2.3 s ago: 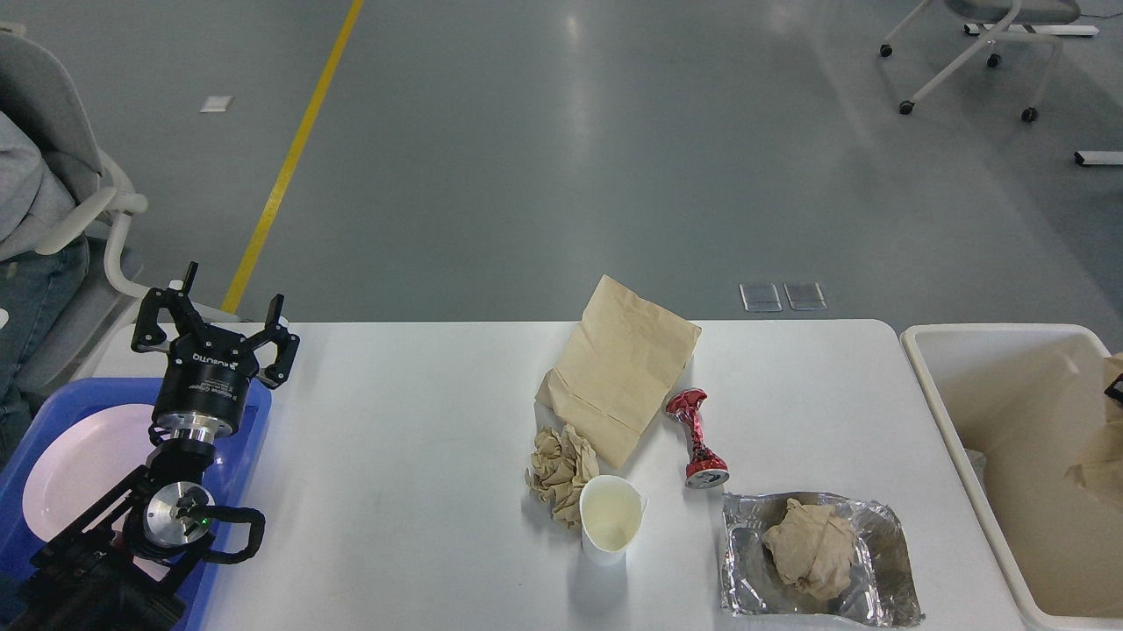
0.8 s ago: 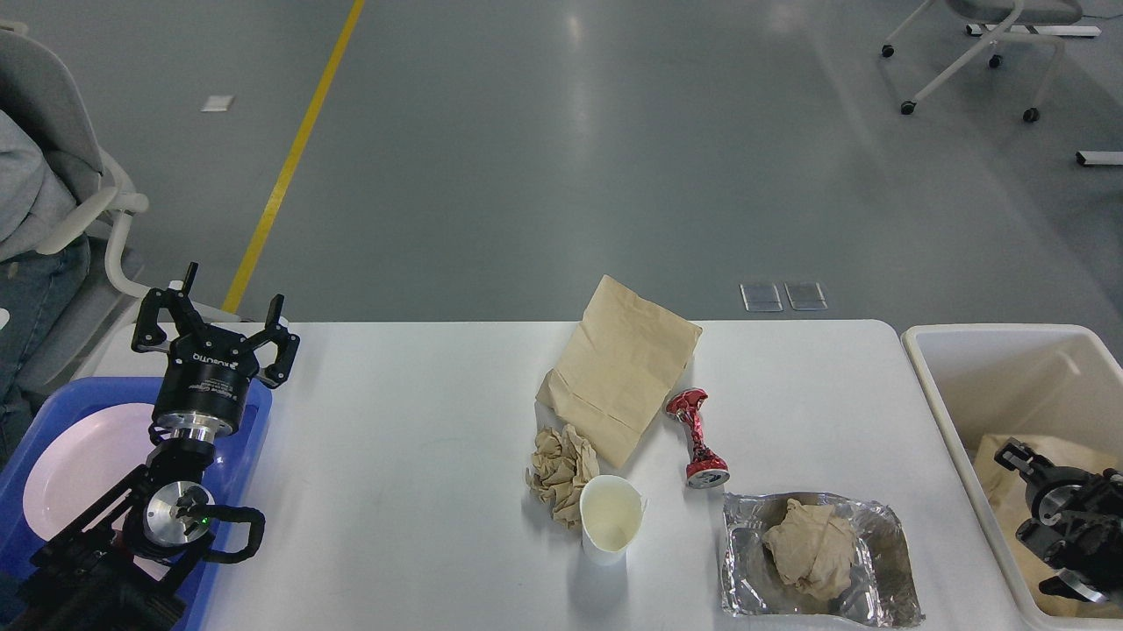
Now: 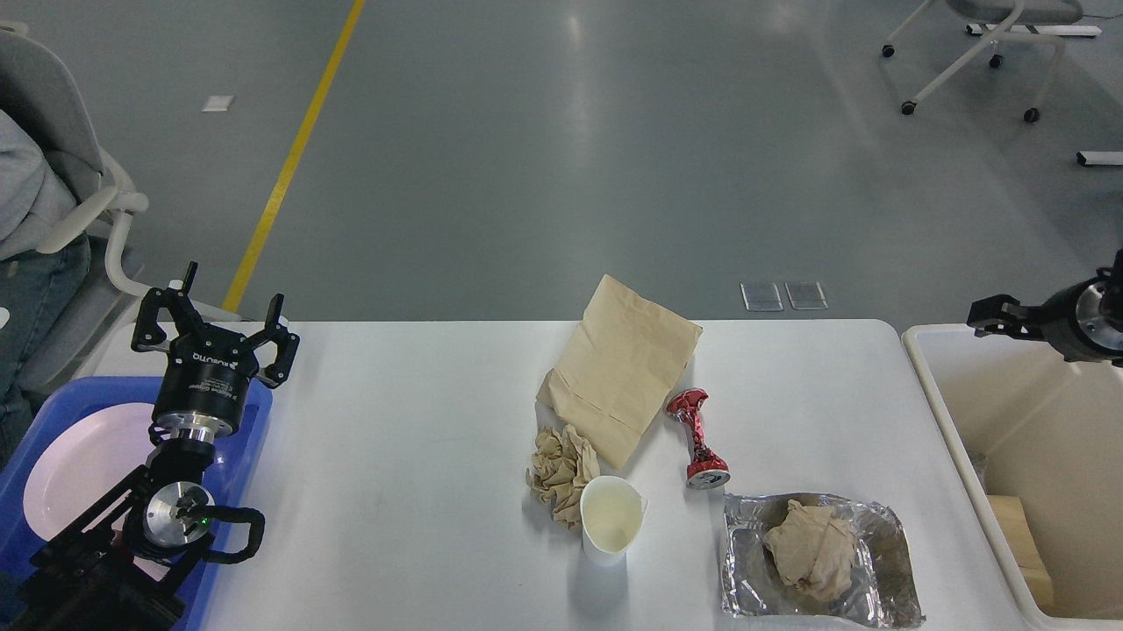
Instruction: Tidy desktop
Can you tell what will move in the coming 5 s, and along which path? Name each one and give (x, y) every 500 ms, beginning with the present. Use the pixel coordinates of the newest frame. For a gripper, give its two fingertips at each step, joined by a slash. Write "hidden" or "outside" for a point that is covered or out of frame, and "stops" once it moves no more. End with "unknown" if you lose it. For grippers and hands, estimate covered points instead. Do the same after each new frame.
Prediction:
robot's right gripper: (988, 333)/(1070, 357) (874, 251)/(973, 255) (804, 313)/(912, 305) (658, 273)/(752, 281) (508, 319)/(578, 337) (542, 353)/(600, 369) (559, 409)/(618, 413) (562, 433)/(616, 411) (579, 431)/(632, 411) (600, 444)/(600, 444) (604, 435)/(604, 435)

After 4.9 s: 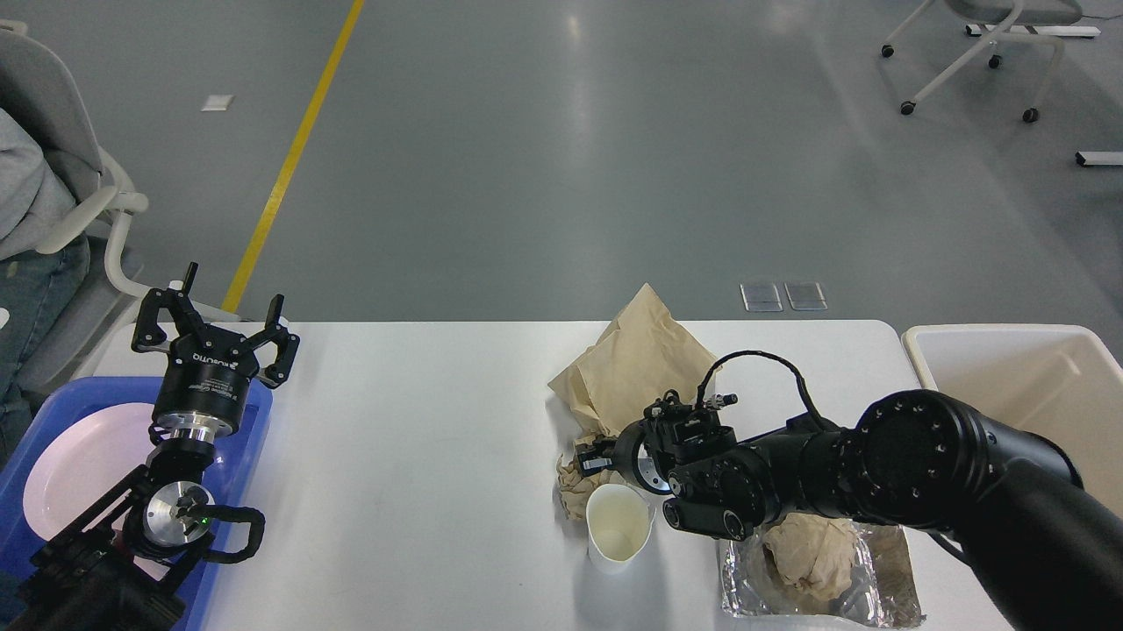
flat brown paper bag: (635, 370) (626, 354) (639, 304) (700, 238) (892, 202) (1057, 261) (1106, 399) (1079, 446) (1057, 456) (1060, 460) (1045, 476)
crumpled brown paper: (588, 477) (578, 450) (608, 388) (691, 316) (873, 267) (1039, 296) (1089, 419) (1022, 484) (993, 505) (1002, 503) (1006, 492)
robot's right gripper: (604, 438)/(604, 438) (581, 424)/(581, 424) (607, 334)/(607, 334) (700, 264)/(700, 264) (879, 222)/(879, 222) (1078, 277)/(1078, 277) outside (1070, 476)/(1070, 476) (1004, 493)/(1004, 493) (1049, 492)/(1054, 494) (1028, 456)/(1103, 497)

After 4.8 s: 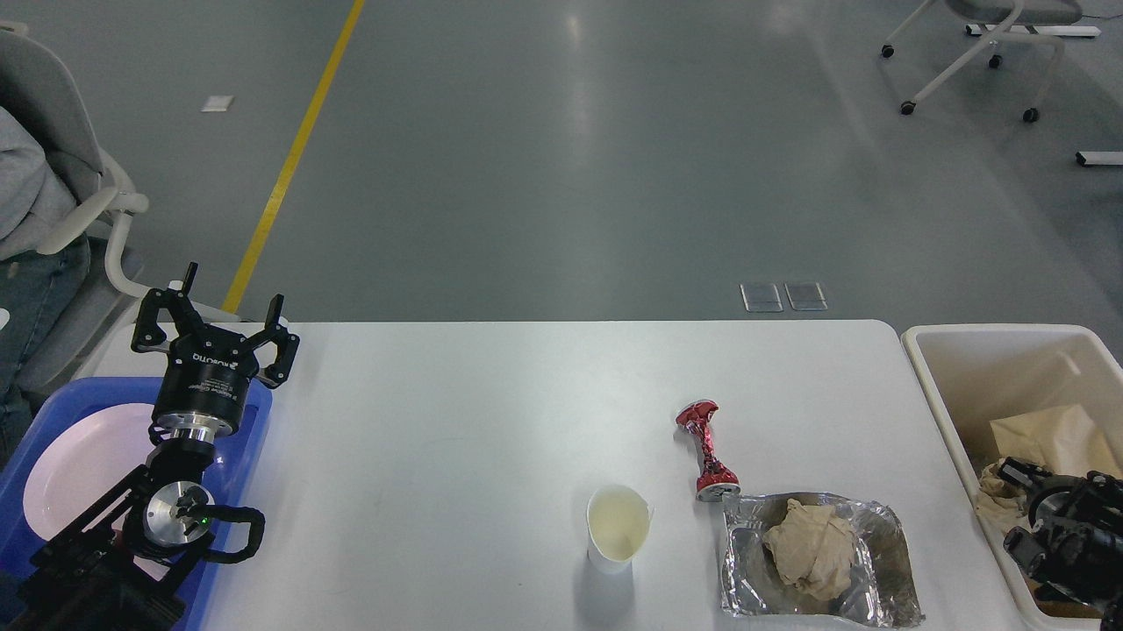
flat brown paper bag: (1055, 459) (1032, 499) (1005, 491) (997, 482) stops
robot's right gripper: (1026, 459)/(1102, 501) (1030, 453)/(1105, 493) (1100, 420)/outside (1059, 398)/outside (999, 347)/(1111, 357) (950, 346)/(1076, 355) (951, 360)/(1072, 368) (933, 483)/(1022, 495) (915, 544)/(991, 541) (905, 546)/(979, 552) (883, 559)/(946, 567)

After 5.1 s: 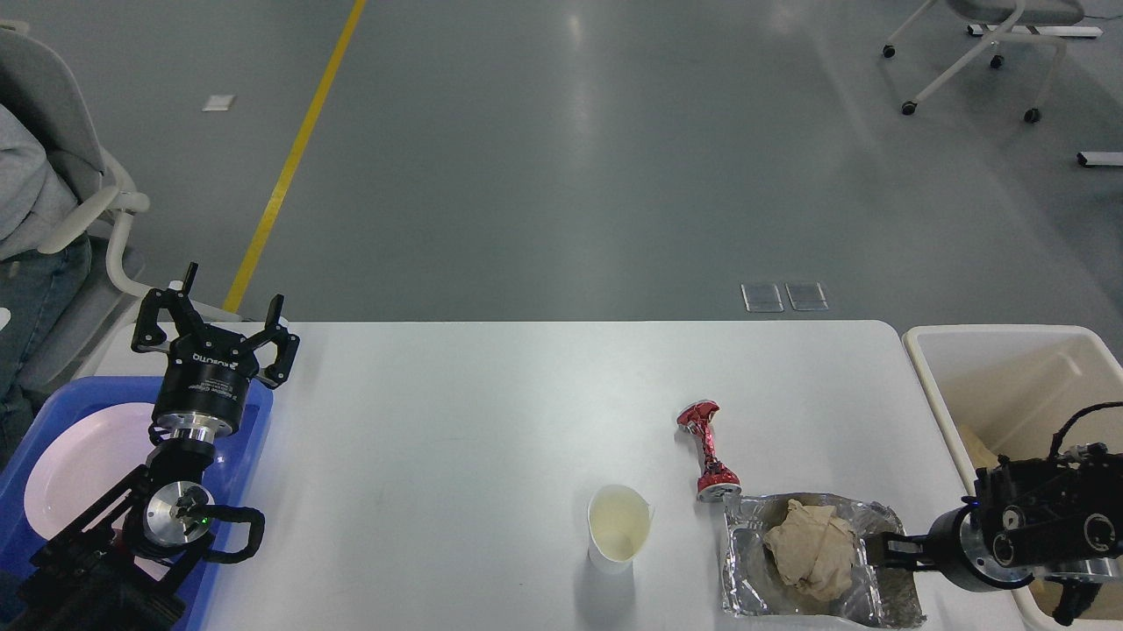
aluminium foil tray: (818, 557) (818, 557) (827, 555) (837, 551) (850, 542) (862, 507) (875, 449) (887, 394) (990, 365) (1086, 377) (1071, 445)
crumpled tan napkin: (809, 547) (809, 547) (823, 542) (834, 538) (845, 532) (832, 506) (813, 464) (795, 421) (897, 359) (1066, 364) (1032, 427)
robot's right gripper: (883, 560)/(943, 567) (885, 568)/(911, 571) (892, 581)/(892, 581) (900, 580)/(900, 580) (922, 574)/(922, 574) (948, 527)/(948, 527) (957, 449)/(957, 449) (993, 381)/(993, 381) (1081, 376)/(1081, 376) outside outside

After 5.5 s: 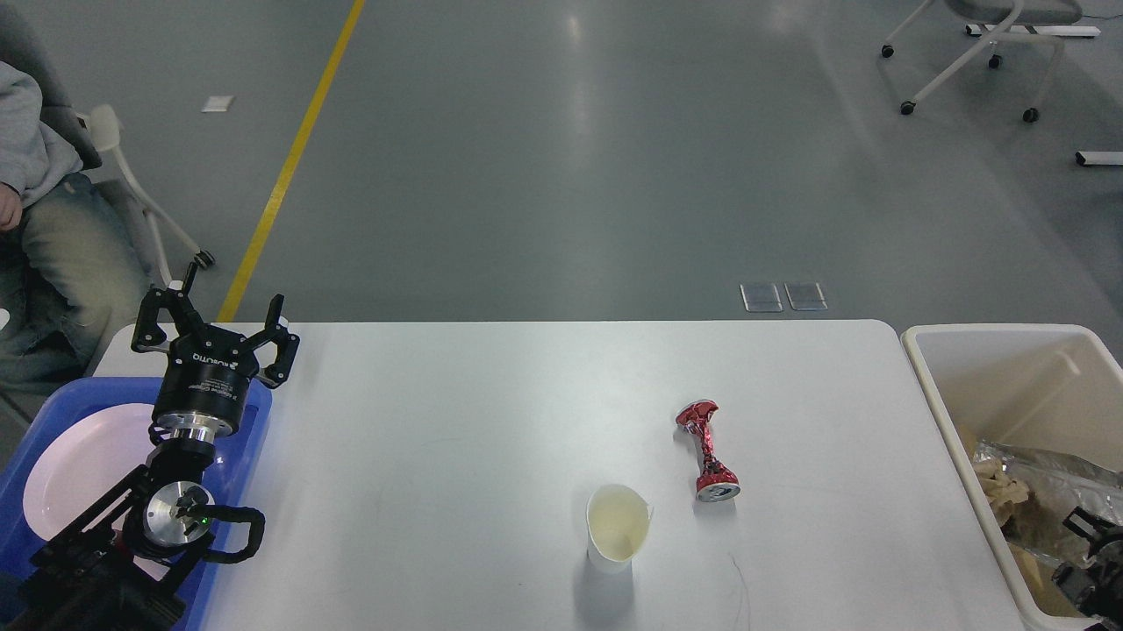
aluminium foil tray: (1056, 512) (1049, 542) (1056, 559) stops
robot's right gripper: outside (1066, 509)/outside (1092, 496)/outside (1071, 421)/outside (977, 336)/(1075, 334) (854, 309)/(970, 312) (843, 345)/(965, 340) (713, 453)/(799, 453) (644, 515)/(717, 519) (642, 541)/(646, 541) (645, 539)/(645, 539)

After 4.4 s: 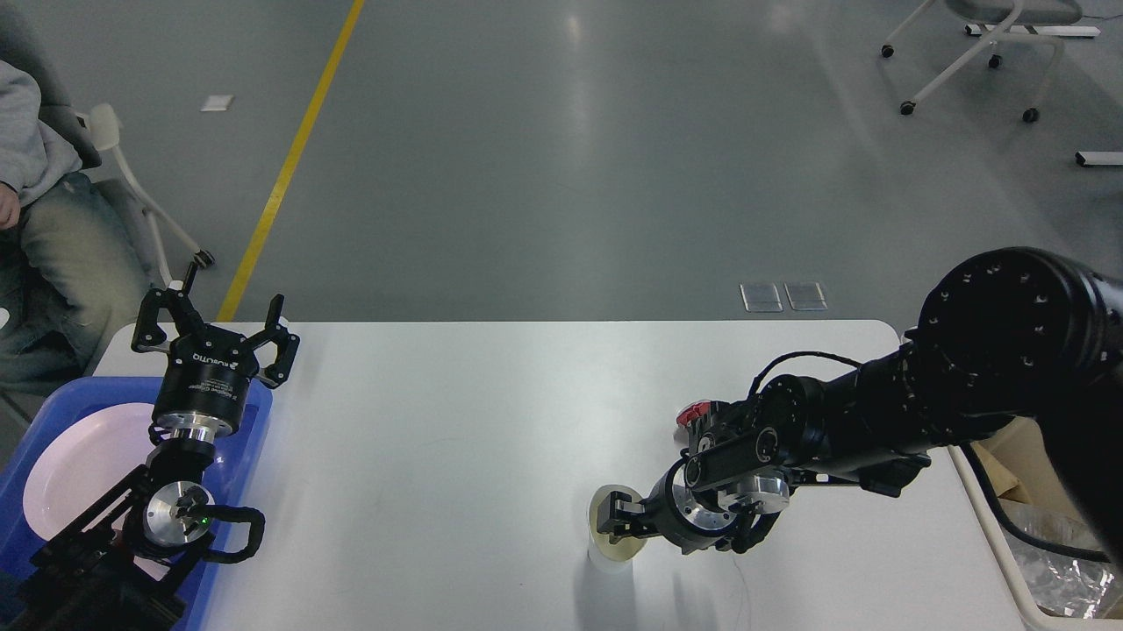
white paper cup: (618, 528) (623, 533) (633, 512) (789, 424) (892, 365) (1018, 340) hidden (1060, 473) (1042, 499) (1026, 517) (1024, 523)
robot's right gripper: (634, 538)/(656, 541) (645, 540)/(645, 540) (659, 520)/(659, 520) (819, 422)/(819, 422) (926, 358)/(926, 358) (1050, 354)/(1050, 354) outside (1115, 472)/(1115, 472) (1055, 510)/(1055, 510) (1055, 504)/outside (1042, 496)/(1116, 546)

